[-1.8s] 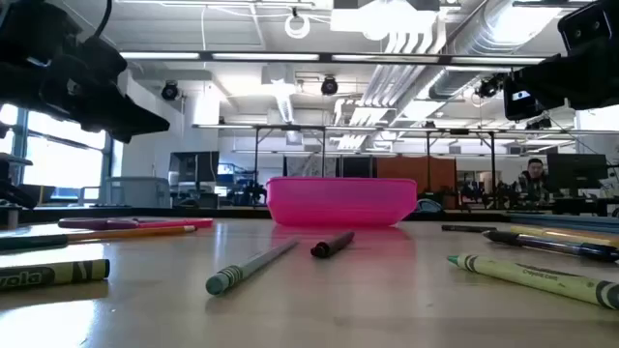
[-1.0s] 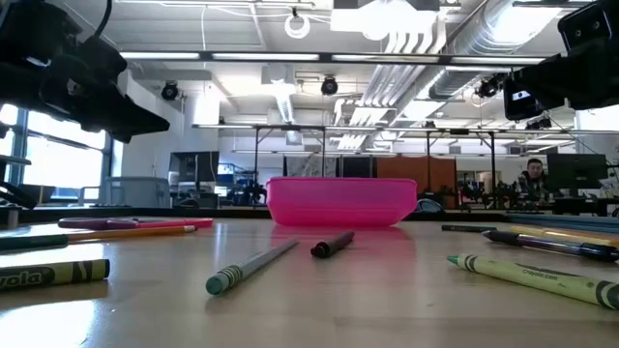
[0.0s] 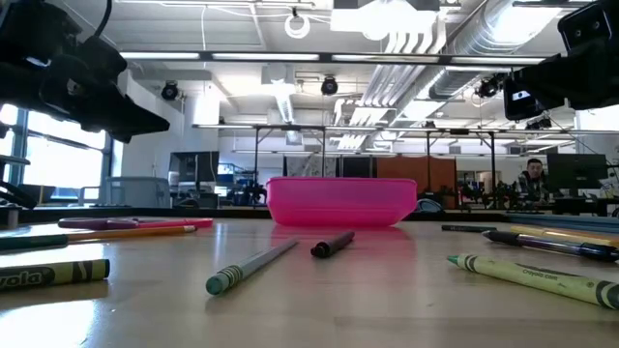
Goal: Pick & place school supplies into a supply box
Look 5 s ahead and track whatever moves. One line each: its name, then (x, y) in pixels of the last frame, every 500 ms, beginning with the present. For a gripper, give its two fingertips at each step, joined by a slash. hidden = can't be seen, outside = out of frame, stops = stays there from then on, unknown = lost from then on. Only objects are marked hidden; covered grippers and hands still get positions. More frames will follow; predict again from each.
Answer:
robot's left gripper: (168, 129)/(164, 126) (168, 129)/(164, 126) (168, 129)/(164, 126) (168, 128)/(164, 126) (168, 128)/(164, 126) (168, 128)/(164, 126) (173, 107)/(170, 102) (165, 139)/(167, 133) (169, 126)/(174, 121) (130, 146)/(136, 144) (107, 165)/(113, 163)
robot's right gripper: (519, 78)/(518, 78) (519, 78)/(518, 78) (519, 78)/(519, 78) (519, 79)/(518, 79) (519, 78)/(519, 78) (519, 78)/(518, 79) (519, 78)/(518, 78) (506, 55)/(506, 55) (509, 25)/(509, 25) (508, 20)/(508, 20) (508, 26)/(508, 26)

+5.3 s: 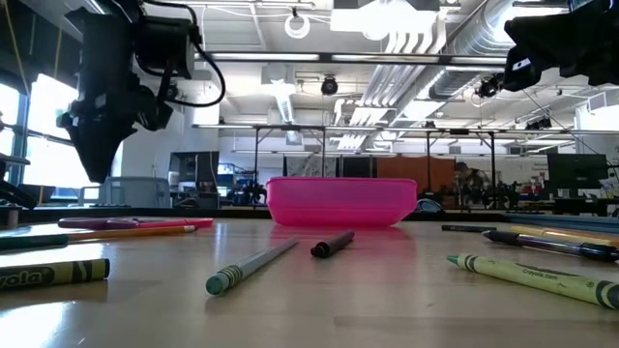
purple-handled scissors: (118, 223) (118, 223) (118, 223) (118, 223) (118, 223) (141, 195) (227, 131) (310, 118) (325, 163) (325, 168) (321, 184)
pink pen: (171, 223) (171, 223) (171, 223) (171, 223) (171, 223) (178, 223) (189, 223) stops
robot's left gripper: (95, 181)/(100, 181) (94, 183)/(98, 183) (88, 184)/(95, 184) (82, 202)/(91, 207) (89, 226)/(96, 232) (126, 206)/(127, 206) (235, 116)/(235, 116) (295, 142)/(294, 142) (308, 166)/(308, 167) (319, 165)/(318, 165) (297, 201)/(297, 201)

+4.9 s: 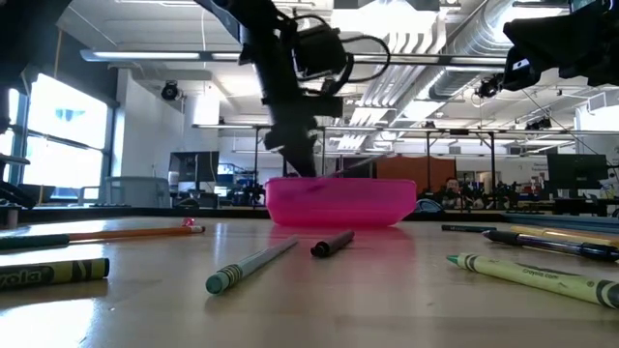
purple-handled scissors: (325, 178) (305, 207) (297, 202) (292, 199) (298, 201) (291, 206) (294, 216) (295, 219) (295, 220) (287, 221) hidden
pink plastic supply box: (340, 202) (293, 211) (294, 205) (295, 200) (300, 201) (294, 206) (297, 212) (298, 213) (298, 214) (288, 214) (288, 214)
robot's left gripper: (311, 185)/(310, 185) (297, 214)/(296, 215) (298, 184)/(298, 185) (259, 178)/(258, 179) (282, 181)/(281, 181) (264, 198)/(263, 198) (285, 203)/(283, 205) (288, 205)/(284, 206) (272, 212)/(268, 212) (268, 209)/(265, 210) (252, 147)/(251, 144)

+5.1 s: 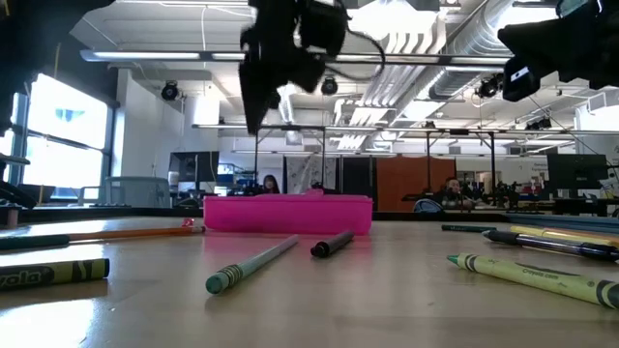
dark crayon: (469, 228) (469, 228) (469, 228) (469, 228) (469, 228) (469, 228) (469, 228) (467, 228) (430, 176) (324, 163) (295, 209)
robot's left gripper: (251, 132)/(250, 127) (192, 97)/(191, 93) (199, 113)/(202, 107) (220, 91)/(227, 86) (226, 82)/(234, 77) (233, 74)/(240, 67) (233, 77)/(241, 70) (237, 69)/(245, 61) (244, 68)/(251, 58) stops
robot's right gripper: (501, 34)/(501, 34) (491, 25)/(491, 25) (465, 133)/(465, 135) (471, 195)/(473, 195) (467, 210)/(471, 209) (466, 225)/(469, 224) (466, 236)/(468, 234) (463, 238)/(464, 238) (421, 174)/(421, 175) (309, 154)/(309, 154) (282, 218)/(282, 218)

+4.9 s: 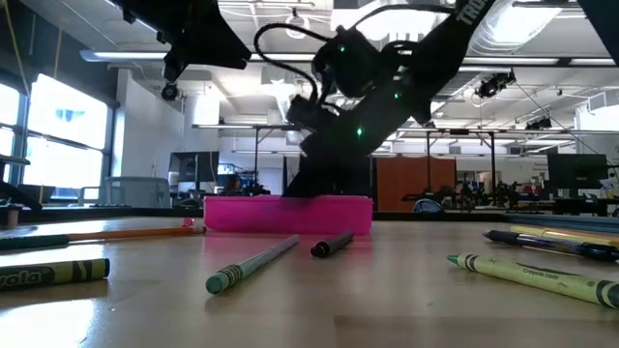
dark crayon: (295, 206) (296, 222) hidden hidden hidden hidden hidden hidden hidden hidden hidden
robot's left gripper: (247, 65)/(251, 55) (243, 77)/(248, 68) (163, 148)/(173, 144) (175, 200)/(189, 199) (172, 218)/(185, 218) (149, 212)/(162, 214) (191, 198)/(204, 196) (177, 229)/(190, 231) (132, 225)/(140, 228) (115, 179)/(125, 183) (145, 165)/(157, 164)
robot's right gripper: (280, 211)/(280, 211) (282, 220)/(283, 218) (273, 171)/(275, 169) (268, 146)/(269, 145) (272, 151)/(273, 150) (273, 152)/(273, 151) (272, 152)/(273, 151) (272, 151)/(272, 151) (277, 157)/(277, 157) (279, 160)/(279, 161) (281, 163)/(282, 163)

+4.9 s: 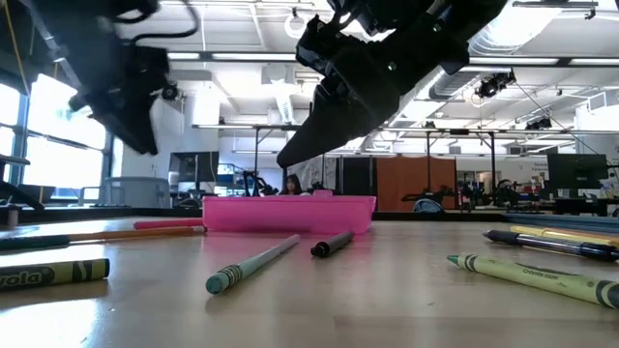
pink plastic supply box: (289, 214) (289, 214) (289, 214) (289, 214) (289, 214) (305, 214) (328, 215) stops
pink pen: (177, 223) (177, 223) (177, 223) (177, 223) (175, 222) (195, 182) (256, 133) (308, 187) hidden hidden hidden
robot's left gripper: (144, 151)/(156, 152) (158, 185)/(169, 184) (154, 212)/(166, 215) (147, 236)/(161, 238) (151, 235)/(154, 235) (182, 184)/(184, 183) (247, 118)/(249, 116) (298, 199)/(300, 198) (320, 192)/(326, 192) (299, 135)/(303, 132) (211, 56)/(215, 49)
robot's right gripper: (280, 161)/(280, 162) (277, 157)/(277, 157) (275, 155)/(275, 155) (275, 155)/(275, 155) (270, 147)/(272, 149) (259, 110)/(261, 114) (305, 83)/(306, 85) (395, 41)/(397, 43) (398, 50)/(400, 52) (421, 77)/(423, 79) (426, 123)/(428, 122)

